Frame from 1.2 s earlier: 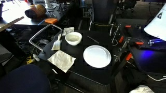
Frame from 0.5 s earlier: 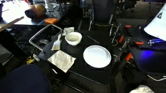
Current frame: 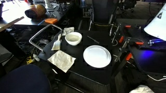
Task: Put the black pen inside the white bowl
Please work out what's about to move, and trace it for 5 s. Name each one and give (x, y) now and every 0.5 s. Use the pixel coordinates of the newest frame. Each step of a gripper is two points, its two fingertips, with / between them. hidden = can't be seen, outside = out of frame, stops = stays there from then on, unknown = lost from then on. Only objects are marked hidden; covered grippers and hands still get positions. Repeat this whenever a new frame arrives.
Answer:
black pen: (93, 40) (93, 40) (93, 40) (93, 40) (93, 40) (93, 40) (93, 40) (93, 40) (93, 40) (93, 39) (91, 36)
gripper: outside outside (100, 10)/(93, 13) (102, 25)/(94, 29) (101, 32)/(93, 36) (99, 32)/(92, 36) (97, 33)/(90, 37) (96, 35)/(89, 38) (95, 37)/(89, 40) (91, 39)/(90, 39) (91, 35)/(90, 35)

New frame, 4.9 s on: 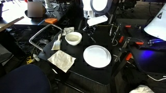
black pen: (91, 37) (90, 27) (86, 22) (83, 18) (79, 18) (78, 23) (76, 27) (74, 28) (73, 30) (73, 31) (73, 33)
gripper: (91, 36)/(90, 37) (90, 26)/(89, 26) (87, 19)/(85, 19) (82, 16)/(81, 16) (78, 15)/(77, 15) (77, 20)/(75, 21) (76, 25)/(74, 26) (75, 26)/(73, 26) (73, 27)/(71, 28) (71, 29)/(70, 30) (73, 28)/(67, 30)

